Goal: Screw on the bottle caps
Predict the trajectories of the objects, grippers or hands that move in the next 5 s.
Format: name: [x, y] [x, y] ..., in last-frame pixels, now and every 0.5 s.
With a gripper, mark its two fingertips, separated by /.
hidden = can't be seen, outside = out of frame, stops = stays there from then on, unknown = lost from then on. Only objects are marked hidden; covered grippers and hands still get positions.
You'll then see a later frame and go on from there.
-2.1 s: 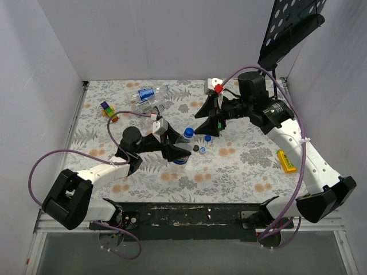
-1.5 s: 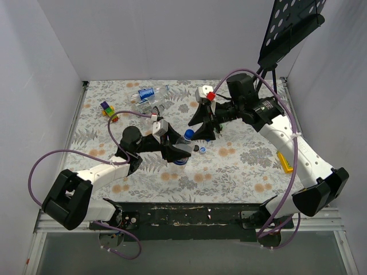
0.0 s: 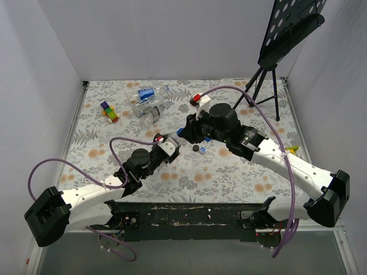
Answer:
clear Pepsi bottle with blue cap: [169, 142] [170, 133] [181, 142] [182, 148] [182, 148] [178, 149] [178, 149] [185, 156] [185, 156] [180, 153] [175, 149]
robot's left gripper: [171, 134]/[180, 142] [167, 118]/[177, 126] [188, 139]/[190, 151] [189, 143]/[190, 155] [188, 142]/[190, 154] [181, 140]/[187, 151] [183, 133]/[188, 145] [192, 150]/[193, 163] [193, 151]/[193, 164] [192, 150]/[193, 162] [180, 141]/[186, 152]
robot's right gripper: [180, 134]/[184, 131] [185, 128]/[195, 120] [198, 130]/[200, 115] [195, 144]/[193, 131] [193, 142]/[193, 135] [191, 143]/[194, 139] [192, 137]/[201, 126] [204, 155]/[203, 138] [201, 156]/[199, 143] [198, 153]/[197, 146] [190, 149]/[194, 146]

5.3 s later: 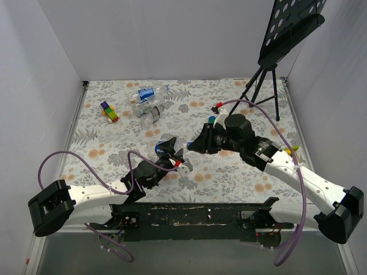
clear Pepsi bottle with blue cap: [171, 147] [177, 141] [184, 159] [183, 163] [183, 163] [182, 158] [172, 148] [169, 141] [176, 139] [180, 134] [181, 142]
robot's left gripper: [175, 137]/[182, 147] [183, 131]/[189, 143] [193, 155]/[192, 168] [193, 158]/[192, 171] [193, 158]/[192, 171] [190, 152]/[191, 165] [176, 136]/[182, 147] [169, 130]/[177, 139] [177, 130]/[184, 140] [187, 128]/[189, 138] [188, 138]/[188, 148]
robot's right gripper: [189, 147]/[193, 146] [199, 136]/[210, 123] [206, 159]/[205, 141] [202, 164]/[199, 149] [199, 162]/[197, 153] [197, 158]/[196, 151] [187, 143]/[191, 139] [183, 136]/[188, 135] [202, 122]/[214, 117] [207, 126]/[215, 111] [201, 134]/[200, 120]

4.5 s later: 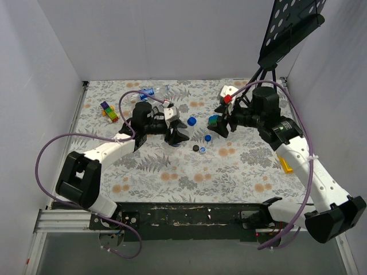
clear Pepsi bottle with blue cap: [180, 133] [181, 143] [181, 143] [180, 143] [178, 142] [178, 142] [181, 140] [184, 136] [186, 137] [187, 145] [187, 148]
robot's left gripper: [188, 128]/[190, 138] [188, 138]/[188, 148] [188, 139]/[188, 148] [188, 137]/[187, 148] [187, 138]/[187, 148] [182, 135]/[187, 146] [178, 130]/[185, 140] [180, 126]/[188, 135] [191, 134]/[195, 145] [194, 141]/[195, 152] [194, 142]/[195, 153]
robot's right gripper: [207, 126]/[214, 111] [201, 134]/[200, 121] [194, 137]/[191, 125] [192, 137]/[191, 126] [191, 133]/[190, 128] [190, 134]/[192, 130] [190, 132]/[194, 130] [192, 127]/[198, 124] [201, 118]/[210, 106] [201, 136]/[203, 121] [200, 139]/[200, 126]

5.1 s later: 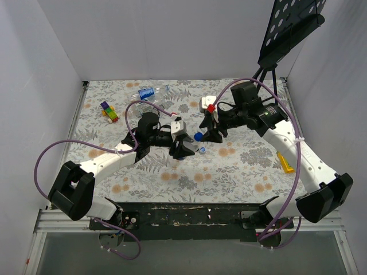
clear Pepsi bottle with blue cap: [187, 148] [186, 148] [186, 144] [183, 137] [183, 134] [183, 133] [183, 133] [187, 133] [197, 131] [239, 119] [261, 122]
robot's left gripper: [194, 142]/[195, 153] [194, 142]/[195, 153] [191, 137]/[194, 148] [186, 129]/[192, 139] [186, 125]/[193, 135] [186, 126]/[194, 135] [186, 126]/[194, 135] [186, 127]/[194, 136] [182, 122]/[195, 136] [155, 105]/[175, 112] [136, 103]/[157, 104]
robot's right gripper: [199, 139]/[199, 127] [199, 139]/[198, 132] [196, 135]/[196, 129] [192, 127]/[194, 122] [189, 124]/[195, 115] [190, 118]/[191, 117] [190, 120]/[192, 117] [188, 123]/[191, 118] [193, 122]/[196, 118] [249, 106]/[255, 104] [263, 110]/[270, 110]

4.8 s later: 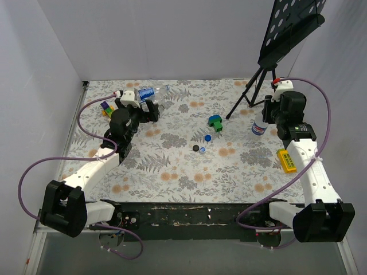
uncapped bottle with blue label: [149, 93] [149, 93] [149, 93] [149, 93] [149, 93] [149, 93] [150, 94] [151, 96] [151, 90] [152, 82] [159, 91]
clear bottle with black label: [154, 114] [154, 114] [154, 114] [154, 114] [154, 114] [154, 114] [154, 114] [153, 117] [155, 125] [159, 134] [161, 142]
clear bottle with pale label: [147, 106] [147, 106] [147, 106] [147, 106] [147, 106] [147, 106] [147, 106] [148, 108] [148, 111] [148, 114] [149, 115]
robot's left gripper: [137, 103]/[158, 104] [136, 103]/[157, 104] [137, 103]/[157, 105] [137, 103]/[158, 105] [137, 102]/[158, 105] [140, 97]/[160, 98] [136, 89]/[153, 91] [141, 87]/[156, 92] [143, 96]/[152, 98] [143, 91]/[150, 92] [153, 99]/[160, 103]
robot's right gripper: [264, 111]/[270, 110] [264, 109]/[270, 109] [261, 112]/[271, 111] [261, 111]/[276, 110] [259, 112]/[280, 111] [238, 142]/[255, 135] [234, 154]/[251, 144] [235, 155]/[252, 145] [235, 155]/[252, 145] [234, 155]/[251, 146] [223, 153]/[237, 149]

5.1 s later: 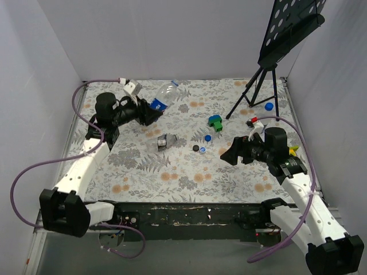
uncapped bottle with blue label: [162, 100] [173, 135] [173, 140] [174, 140] [177, 142] [178, 144] [178, 144] [171, 139] [161, 132] [154, 128] [149, 125]
robot's left gripper: [156, 107]/[162, 112] [169, 140]/[173, 148] [170, 143]/[173, 151] [168, 139]/[175, 154] [171, 123]/[179, 140] [182, 128]/[188, 145] [183, 133]/[188, 144] [178, 131]/[185, 142] [161, 121]/[173, 129] [145, 115]/[159, 120] [144, 115]/[158, 119]
robot's right gripper: [221, 156]/[234, 152] [205, 149]/[212, 141] [189, 130]/[195, 122] [187, 127]/[189, 124] [185, 124]/[187, 121] [186, 129]/[188, 126] [184, 130]/[186, 127] [183, 132]/[187, 124] [195, 120]/[209, 112] [204, 139]/[216, 134] [204, 137]/[213, 134]

